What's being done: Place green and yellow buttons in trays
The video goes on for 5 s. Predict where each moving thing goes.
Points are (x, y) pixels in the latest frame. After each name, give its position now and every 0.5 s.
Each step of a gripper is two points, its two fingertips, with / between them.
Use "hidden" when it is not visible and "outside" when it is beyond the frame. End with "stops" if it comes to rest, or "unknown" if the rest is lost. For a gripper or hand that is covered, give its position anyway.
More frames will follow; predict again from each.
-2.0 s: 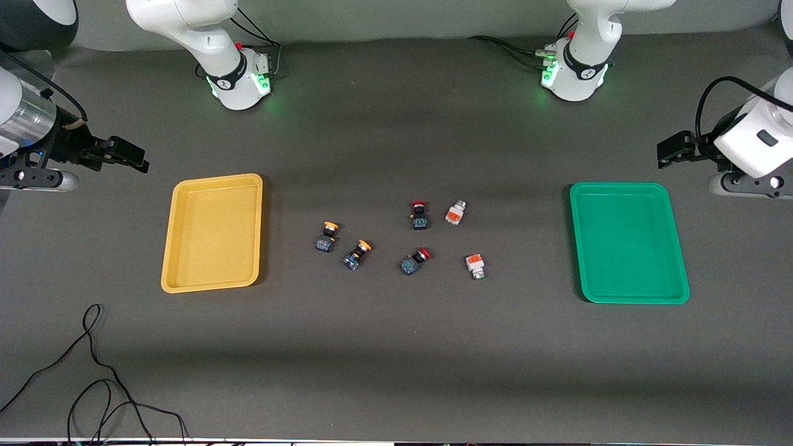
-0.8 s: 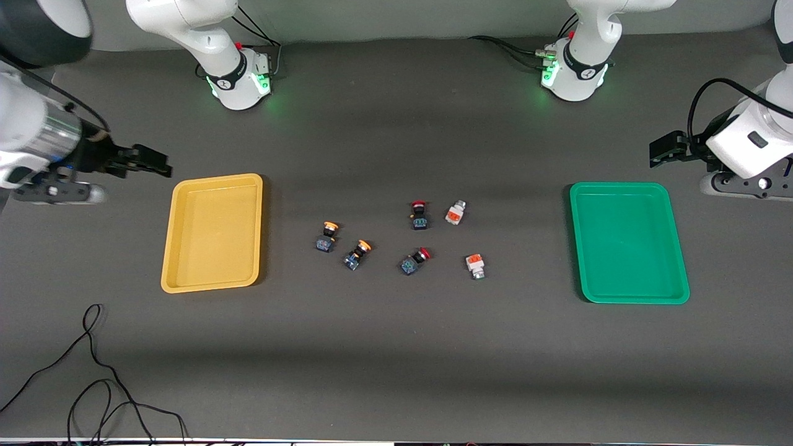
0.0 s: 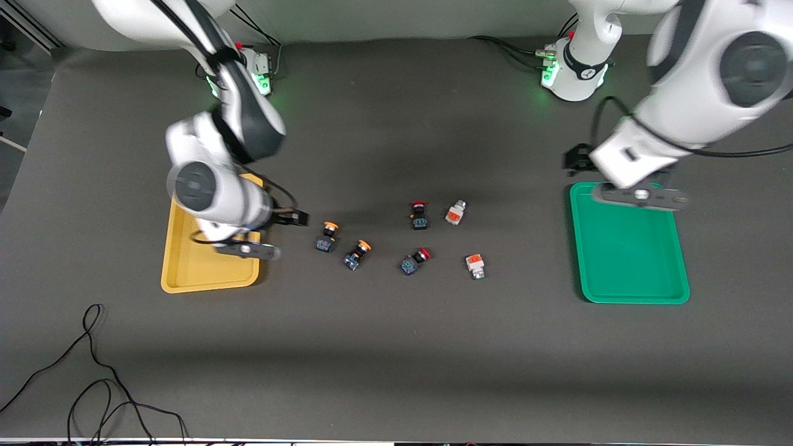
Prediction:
yellow-capped button: (327, 235) (327, 235) (326, 235) (312, 234) (222, 217) (173, 227) (191, 245) (200, 249) stops
white and orange button with green cap: (456, 212) (456, 212) (456, 212) hidden hidden hidden hidden hidden hidden (602, 243) (602, 243)
robot's left gripper: (575, 172)/(622, 178) (458, 169)/(499, 176) (441, 178)/(478, 187) (437, 207)/(469, 215) (439, 211)/(468, 219) (447, 216)/(460, 219) (479, 208)/(496, 209) (611, 220)/(628, 218) (602, 247)/(617, 245) (593, 250)/(619, 247) (617, 241)/(657, 237)
robot's right gripper: (261, 217)/(298, 222) (313, 231)/(345, 237) (313, 232)/(341, 237) (317, 235)/(330, 237) (226, 213)/(243, 215) (148, 216)/(163, 218) (193, 244)/(205, 245) (190, 247)/(215, 249) (266, 235)/(299, 243) (327, 245)/(356, 256) (344, 252)/(368, 262)

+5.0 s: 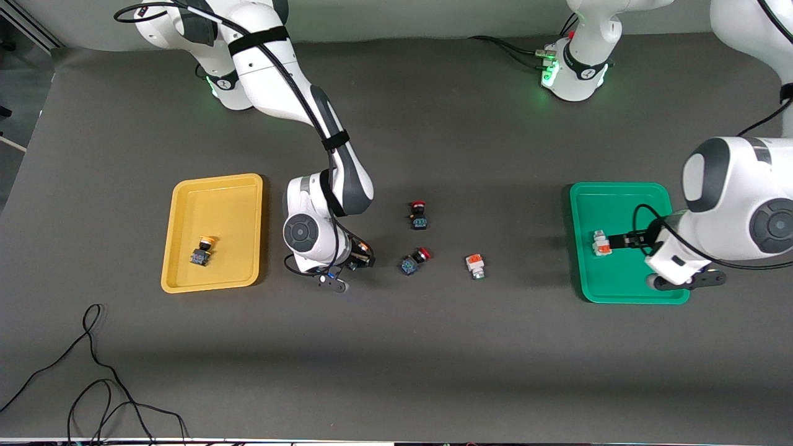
yellow-capped button: (357, 254) (349, 256) (256, 246) (229, 242) stops
white and orange button with green cap: (475, 265) (475, 265) hidden hidden hidden (492, 258) (612, 249) (657, 245) (649, 245) stops
robot's left gripper: (614, 242)/(654, 237) (508, 250)/(546, 247) (457, 256)/(489, 245) (460, 267)/(489, 257) (471, 268)/(484, 264) (491, 255)/(507, 251) (596, 237)/(614, 237) (655, 246)/(672, 248) (640, 245)/(659, 246) (687, 220)/(730, 224) (701, 167)/(751, 173)
robot's right gripper: (344, 252)/(367, 262) (343, 259)/(353, 264) (246, 250)/(258, 254) (221, 246)/(232, 248) (218, 242)/(236, 244) (207, 246)/(238, 249) (160, 235)/(197, 235) (118, 213)/(159, 212) (111, 210)/(153, 209) (108, 219)/(151, 213) (103, 205)/(144, 199)

